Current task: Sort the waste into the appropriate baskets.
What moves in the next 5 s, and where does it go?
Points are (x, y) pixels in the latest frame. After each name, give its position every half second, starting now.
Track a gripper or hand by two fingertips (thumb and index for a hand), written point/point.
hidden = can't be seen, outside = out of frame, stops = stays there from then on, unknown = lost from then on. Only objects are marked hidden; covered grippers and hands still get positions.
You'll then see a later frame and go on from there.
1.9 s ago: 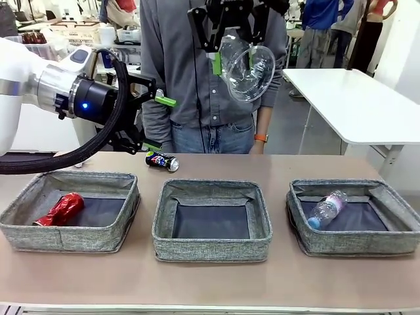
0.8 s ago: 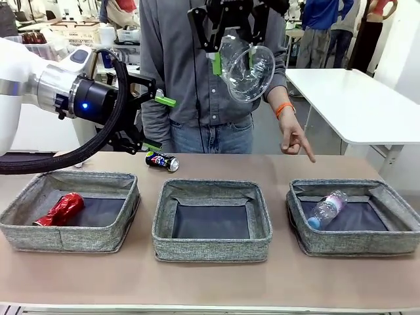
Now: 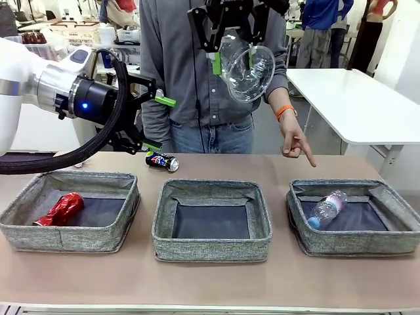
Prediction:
clear plastic cup: (247, 69) (266, 67) (311, 91) (346, 149) (350, 175) (349, 181) (348, 188) (347, 199) (346, 211) (345, 215) (345, 215)
hand on the right: (285, 152)/(315, 166) (285, 152)/(315, 166) (285, 152)/(314, 166) (285, 152)/(314, 165) (285, 152)/(314, 165) (284, 151)/(313, 164) (283, 149)/(312, 163) (268, 141)/(281, 150) (253, 133)/(251, 137) (243, 138)/(237, 142) (235, 151)/(235, 160)
robot's right gripper: (246, 70)/(220, 74) (261, 70)/(235, 74) (307, 92)/(285, 95) (337, 147)/(316, 148) (345, 168)/(325, 166) (353, 183)/(331, 177) (353, 185)/(326, 176) (357, 185)/(324, 174) (356, 186)/(322, 174) (333, 168)/(304, 153) (283, 121)/(273, 100)

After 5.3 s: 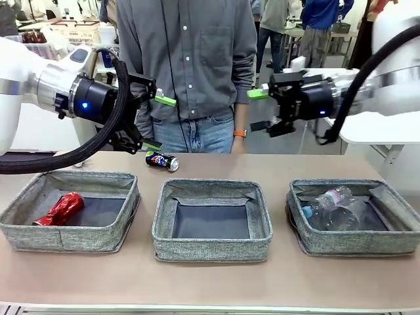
hand on the right: (231, 159)/(234, 171) (228, 159)/(232, 170) (226, 159)/(230, 171) (231, 161)/(234, 172) (236, 161)/(240, 173) (241, 162)/(245, 173) (244, 162)/(248, 174) stops
robot's left gripper: (174, 106)/(162, 145) (174, 106)/(162, 145) (174, 106)/(162, 145) (174, 106)/(162, 145) (174, 106)/(162, 145) (174, 106)/(162, 145) (174, 106)/(162, 145) (174, 107)/(162, 146) (150, 133)/(124, 155) (102, 156)/(64, 165) (79, 156)/(34, 165)
robot's right gripper: (251, 126)/(249, 96) (242, 120)/(241, 81) (241, 125)/(241, 88) stops

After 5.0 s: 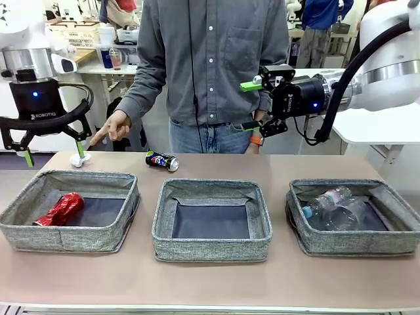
robot's left gripper: (79, 156)/(34, 165) (80, 157)/(35, 166) (81, 148)/(39, 151) (87, 140)/(50, 138) (85, 152)/(51, 147) (92, 156)/(62, 153) (98, 159)/(69, 158) (100, 158)/(71, 158) (99, 157)/(72, 156) (94, 159)/(69, 157) (93, 162)/(68, 159)

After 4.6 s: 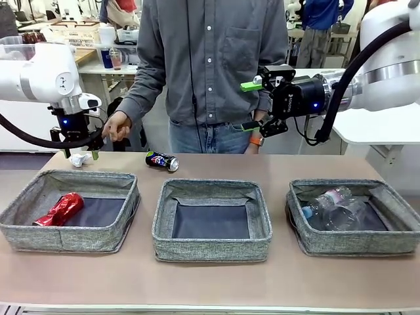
robot's left gripper: (94, 160)/(69, 158) (91, 161)/(66, 159) (79, 159)/(53, 158) (81, 154)/(56, 153) (85, 148)/(60, 147) (86, 148)/(62, 148) (87, 150)/(62, 149) (88, 153)/(64, 153) (88, 157)/(64, 157) (86, 162)/(67, 162) (83, 164)/(71, 164)

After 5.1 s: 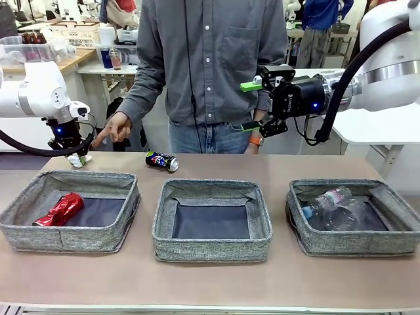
crumpled white tissue: (79, 159) (78, 161) (67, 151) (60, 138) (78, 129) (100, 125) (138, 104) (180, 88) (222, 72) (235, 68) (234, 68)
hand on the left: (115, 141)/(93, 147) (114, 141)/(91, 146) (118, 142)/(102, 146) (128, 148)/(119, 151) (151, 164)/(146, 173) outside outside outside outside outside outside
hand on the right: (244, 163)/(247, 175) (243, 163)/(246, 175) (241, 163)/(244, 175) (237, 162)/(240, 174) (227, 162)/(231, 174) (227, 163)/(230, 175) (229, 162)/(233, 174) (237, 163)/(241, 175) (245, 164)/(248, 176) stops
robot's left gripper: (82, 164)/(72, 164) (78, 163)/(76, 163) (71, 161)/(69, 161) (55, 142)/(53, 142) (88, 132)/(86, 133) (92, 135)/(90, 135) (145, 102)/(143, 102) (188, 82)/(185, 82) (226, 73)/(224, 73) (235, 71)/(233, 71) (235, 71)/(232, 71)
robot's right gripper: (242, 126)/(241, 88) (242, 126)/(241, 88) (242, 126)/(241, 88) (242, 126)/(241, 88) (242, 126)/(241, 88) (242, 126)/(241, 88) (267, 105)/(265, 62) (332, 113)/(333, 65) (316, 113)/(313, 67) stops

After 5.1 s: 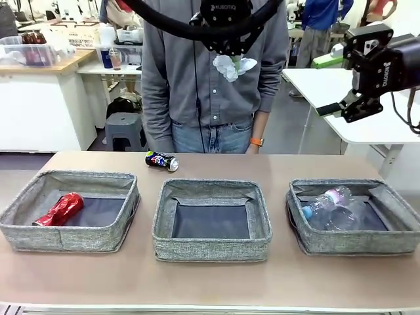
crumpled white tissue: (234, 68) (234, 68) (234, 68) (234, 70) (233, 83) (230, 136) (221, 180) (217, 195) (214, 205) (212, 211) (211, 211)
hand on the left: outside (192, 135)/(188, 136) (216, 147)/(203, 167) (217, 149)/(202, 171) (216, 148)/(202, 169) (216, 149)/(201, 170) (215, 149)/(200, 171) (215, 150)/(200, 171) (214, 150)/(199, 171) outside outside
robot's left gripper: (235, 71)/(232, 71) (235, 71)/(232, 71) (235, 71)/(232, 71) (235, 71)/(232, 71) (232, 84)/(229, 83) (230, 135)/(228, 135) (224, 189)/(221, 188) (220, 199)/(209, 197) (225, 198)/(205, 193) (235, 197)/(204, 191) (239, 181)/(204, 177)

